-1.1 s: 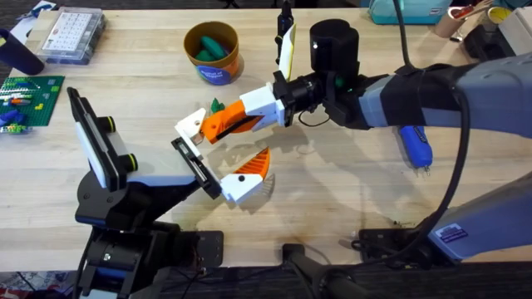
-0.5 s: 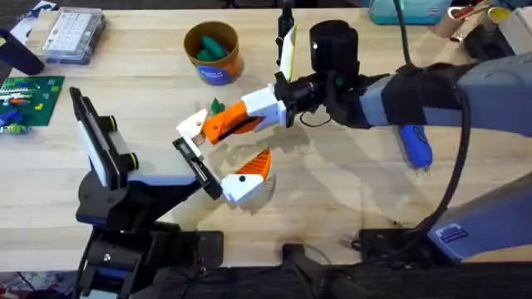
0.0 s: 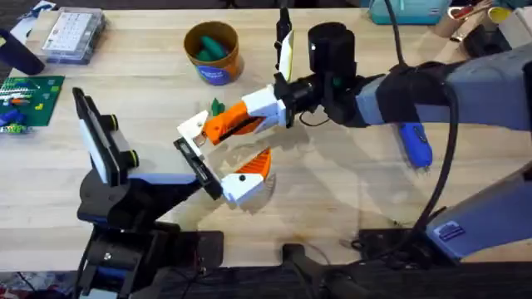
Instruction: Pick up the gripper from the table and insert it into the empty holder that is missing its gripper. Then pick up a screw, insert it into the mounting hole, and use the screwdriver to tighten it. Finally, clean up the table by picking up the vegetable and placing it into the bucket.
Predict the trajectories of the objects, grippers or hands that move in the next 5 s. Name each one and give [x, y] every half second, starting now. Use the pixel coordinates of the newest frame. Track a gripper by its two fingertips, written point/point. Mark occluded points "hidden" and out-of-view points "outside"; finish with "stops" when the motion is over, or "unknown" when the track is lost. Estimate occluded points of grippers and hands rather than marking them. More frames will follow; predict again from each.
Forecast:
robot's left gripper: [240, 119]/[270, 150] [242, 120]/[271, 152] [241, 119]/[270, 151] [238, 118]/[268, 148] [238, 118]/[268, 148] [245, 122]/[273, 157] [251, 128]/[277, 166] [250, 126]/[276, 163] [250, 126]/[276, 163] [249, 126]/[276, 163] [245, 122]/[273, 156]
robot's right gripper: [228, 126]/[228, 126] [221, 125]/[221, 125] [215, 124]/[215, 124] [208, 124]/[208, 124] [204, 123]/[212, 133] [200, 122]/[214, 139] [219, 106]/[229, 130] [238, 115]/[245, 138] [238, 121]/[243, 135] [238, 131]/[238, 131] [231, 128]/[231, 128]

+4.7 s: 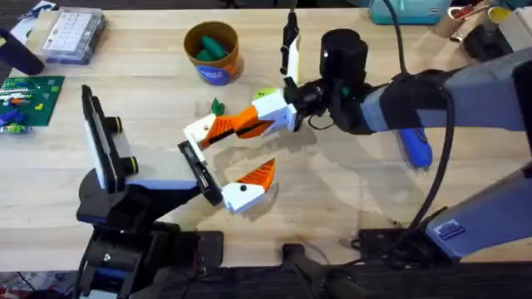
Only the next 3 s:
robot's right gripper: [237, 130]/[237, 130] [231, 128]/[231, 128] [231, 125]/[231, 125] [228, 126]/[228, 126] [225, 124]/[226, 126] [218, 130]/[225, 138] [214, 125]/[230, 145]

